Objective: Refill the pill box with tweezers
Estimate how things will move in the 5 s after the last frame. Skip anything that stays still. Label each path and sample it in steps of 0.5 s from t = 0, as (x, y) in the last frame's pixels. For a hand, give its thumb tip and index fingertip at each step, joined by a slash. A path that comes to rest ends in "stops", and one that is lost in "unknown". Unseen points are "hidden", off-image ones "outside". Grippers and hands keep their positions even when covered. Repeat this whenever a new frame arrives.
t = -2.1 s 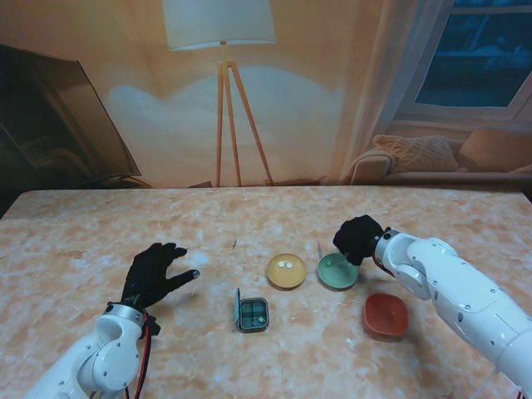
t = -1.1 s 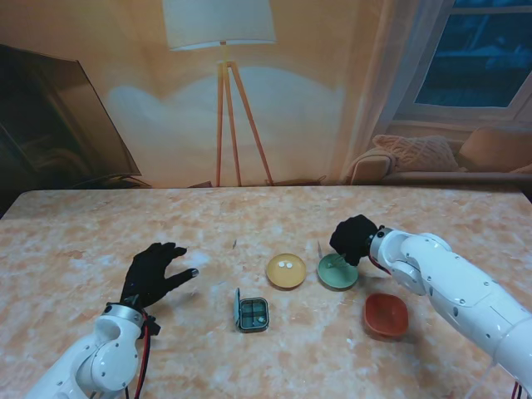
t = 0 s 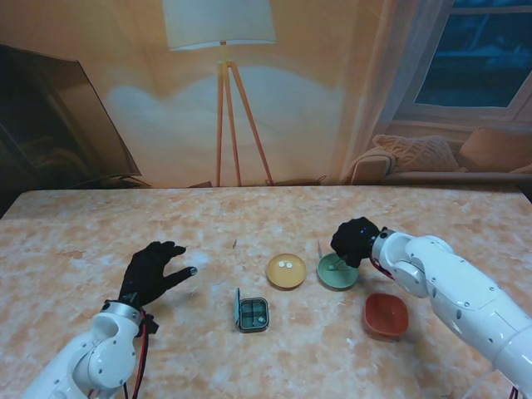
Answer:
metal tweezers: (347, 256) (343, 256) (324, 256) (304, 269) (290, 291) (285, 302) (283, 300) (287, 286) (303, 269) (311, 257) (308, 254)
green pill: (331, 267) (324, 266) (303, 265) (281, 279) (267, 303) (262, 315) (261, 319) stops
left hand: (195, 270)/(185, 249) (194, 269)/(183, 248) (192, 266)/(181, 244) (190, 265)/(179, 244) (187, 266)/(177, 244) (186, 267)/(175, 245) (185, 268)/(175, 246) stops
right hand: (346, 260)/(336, 250) (340, 261)/(331, 250) (321, 261)/(313, 252) (302, 274)/(293, 264) (289, 297)/(280, 287) (283, 308)/(274, 299) (281, 306)/(272, 297) (285, 292)/(277, 283) (302, 274)/(295, 265) (311, 261)/(304, 252) (309, 258)/(302, 249)

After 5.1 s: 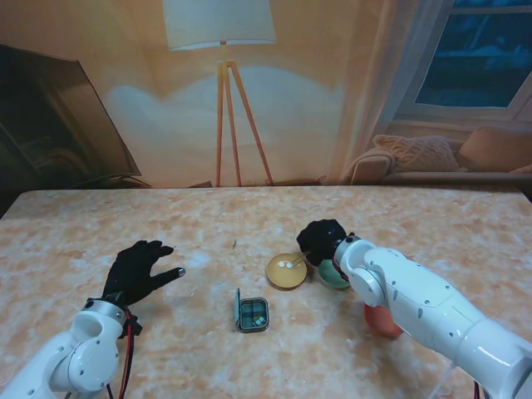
metal tweezers: (308, 254) (305, 253) (303, 253) (304, 254) (305, 255) (301, 257) (290, 261) (280, 277) (278, 287) (278, 288) (280, 283)
white pill: (289, 265) (289, 265) (288, 266) (288, 268) (289, 268) (284, 270) (271, 275) (260, 293) (258, 303) (260, 306) (258, 309)
right hand: (308, 258)/(301, 249) (306, 257)/(298, 247) (303, 258)/(295, 248) (303, 259)/(295, 249) (304, 259)/(295, 249) (300, 261)/(292, 251) (289, 267)/(281, 257) (279, 284)/(271, 274) (278, 293)/(269, 283) (278, 294)/(270, 284) (281, 289)/(271, 278)

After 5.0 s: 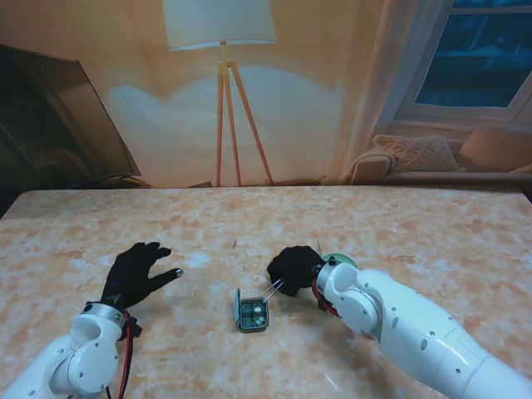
metal tweezers: (280, 283) (292, 269) (303, 258) (302, 254) (301, 254) (299, 254) (299, 253) (295, 256) (287, 268) (281, 283) (281, 288)
white pill: hidden hidden (282, 263) (282, 263) (282, 263) (281, 264) (280, 264) (276, 266) (266, 279) (258, 296) (258, 305)
right hand: (281, 289)/(271, 278) (292, 275)/(285, 264) (303, 264)/(296, 253) (303, 259)/(296, 248) (301, 259)/(295, 247) (300, 259)/(293, 247) (299, 258)/(292, 247) (295, 262)/(288, 250) (286, 274)/(279, 263) (281, 289)/(274, 278) (281, 294)/(274, 282)

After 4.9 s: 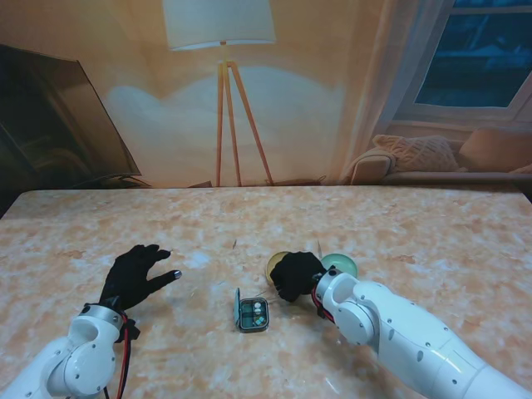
metal tweezers: (280, 289) (283, 282) (299, 268) (339, 271) (369, 289) (398, 303) (407, 311) (401, 315) stops
left hand: (180, 273)/(170, 254) (181, 274)/(170, 254) (184, 274)/(173, 254) (186, 269)/(177, 249) (192, 266)/(183, 244) (193, 266)/(184, 244) (194, 267)/(185, 245) (194, 268)/(185, 245) (194, 268)/(185, 245) (199, 275)/(190, 244) (214, 301)/(207, 259)
right hand: (280, 295)/(274, 283) (283, 288)/(277, 275) (303, 275)/(297, 263) (340, 279)/(336, 266) (371, 298)/(366, 283) (398, 312)/(393, 296) (410, 318)/(406, 301) (403, 318)/(405, 299) (401, 310)/(405, 290) (368, 290)/(377, 263) (344, 281)/(352, 246)

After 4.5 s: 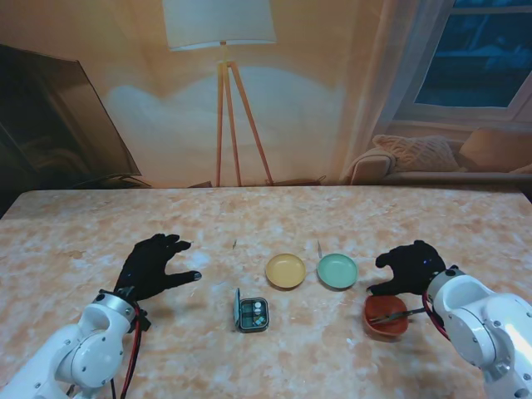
left hand: (199, 275)/(190, 244) (214, 301)/(207, 259) (225, 323)/(221, 274) (235, 336)/(231, 284) (244, 336)/(240, 283) (244, 337)/(244, 286) stops
right hand: (368, 290)/(377, 263) (344, 281)/(352, 246) (328, 275)/(335, 236) (323, 274)/(332, 233) (325, 274)/(335, 231) (318, 269)/(327, 232) (303, 266)/(313, 239) (273, 263)/(285, 253) (240, 269)/(250, 269) (222, 280)/(234, 284) (233, 289)/(246, 301)

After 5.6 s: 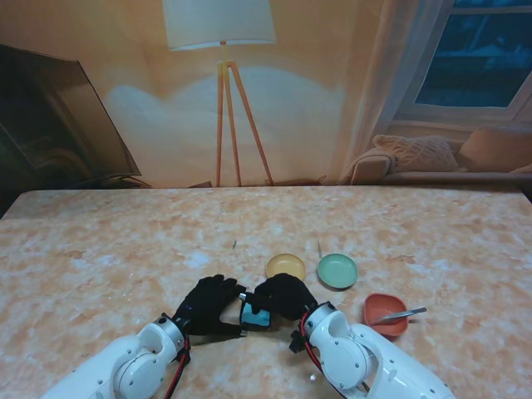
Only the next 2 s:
left hand: (245, 333)/(246, 288) (240, 327)/(236, 286) (218, 298)/(208, 257) (205, 279)/(191, 237) (203, 281)/(188, 239)
right hand: (240, 295)/(254, 311) (249, 287)/(259, 292) (274, 271)/(277, 244) (309, 273)/(311, 229) (319, 283)/(322, 236)

